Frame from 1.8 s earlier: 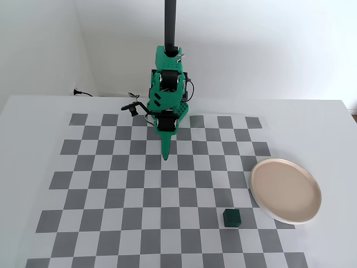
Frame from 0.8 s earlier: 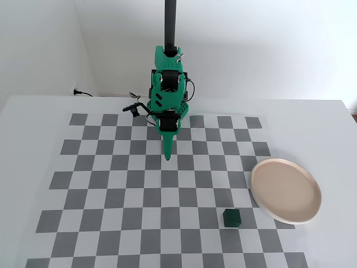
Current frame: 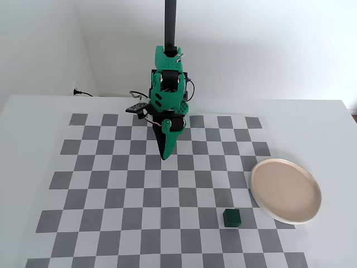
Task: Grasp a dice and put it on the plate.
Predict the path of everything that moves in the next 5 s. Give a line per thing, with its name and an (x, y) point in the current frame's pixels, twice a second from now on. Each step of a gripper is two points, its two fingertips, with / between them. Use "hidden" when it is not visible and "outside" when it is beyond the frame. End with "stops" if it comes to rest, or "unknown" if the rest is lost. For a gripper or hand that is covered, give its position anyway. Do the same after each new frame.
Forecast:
gripper: (164, 161)/(164, 161) (168, 162)/(168, 162) (167, 163)/(167, 163) (168, 165)/(181, 165) (174, 166)/(194, 165) (179, 170)/(199, 169) (201, 173)/(222, 169) (218, 182)/(237, 176) (229, 197)/(248, 189) (232, 213)/(251, 206) (227, 218)/(246, 212)

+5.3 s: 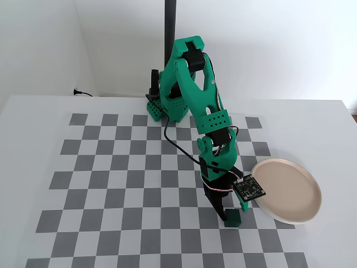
dark green cube: (232, 218) (233, 219) (240, 214) (263, 198) (287, 186) (296, 183) (295, 185) (295, 188) stops
gripper: (226, 220)/(244, 214) (226, 220)/(237, 217) (230, 217)/(241, 212) (255, 201)/(265, 195) (288, 186)/(294, 179) (294, 184)/(299, 177) (293, 189)/(298, 182) (284, 191)/(294, 177) (296, 184)/(308, 169) (277, 183)/(293, 172) (243, 170)/(250, 167)

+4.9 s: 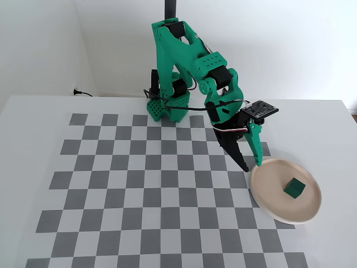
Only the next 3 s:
gripper: (249, 173)/(259, 168) (221, 168)/(221, 168) (205, 161)/(205, 161) (198, 157)/(198, 156) (181, 159)/(181, 159) (164, 160)/(164, 160) (166, 160)/(166, 161)

